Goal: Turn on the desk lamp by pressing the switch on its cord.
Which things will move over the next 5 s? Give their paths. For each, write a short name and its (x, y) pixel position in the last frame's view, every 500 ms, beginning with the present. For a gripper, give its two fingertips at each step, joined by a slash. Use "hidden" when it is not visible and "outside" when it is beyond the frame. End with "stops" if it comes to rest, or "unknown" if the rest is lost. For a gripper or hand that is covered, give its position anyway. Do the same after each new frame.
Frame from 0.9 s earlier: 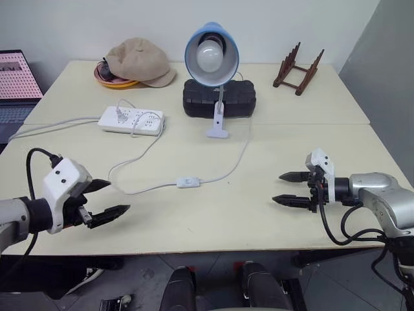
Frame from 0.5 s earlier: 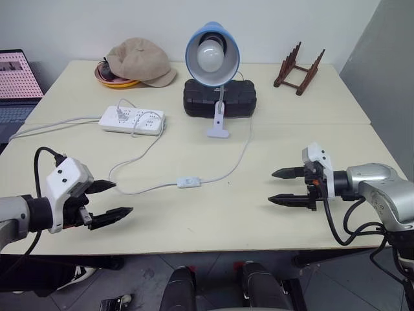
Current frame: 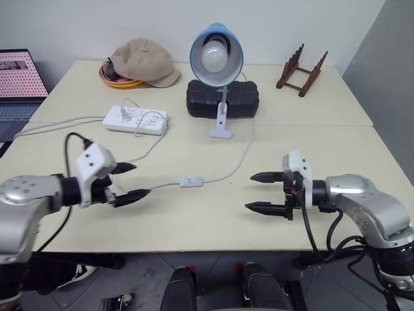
white inline cord switch: (190, 182) (190, 182) (190, 179) (197, 172) (224, 158) (224, 158) (225, 158) (227, 157) (227, 158) (229, 169) (230, 179)
left gripper: (136, 167)/(151, 190) (180, 170)/(185, 194) (184, 174)/(186, 186) (188, 169)/(193, 180) (215, 159)/(225, 168) (216, 159)/(226, 168) (216, 159)/(226, 168) (217, 160)/(227, 169) (217, 161)/(227, 170) (220, 168)/(227, 178) (221, 174)/(226, 189)
right gripper: (250, 178)/(245, 205) (248, 179)/(239, 208) (253, 185)/(243, 213) (255, 185)/(242, 205) (224, 152)/(228, 159) (218, 152)/(224, 160) (218, 155)/(223, 161) (220, 158)/(224, 163) (227, 161)/(226, 165) (243, 167)/(236, 183) (257, 173)/(245, 202)

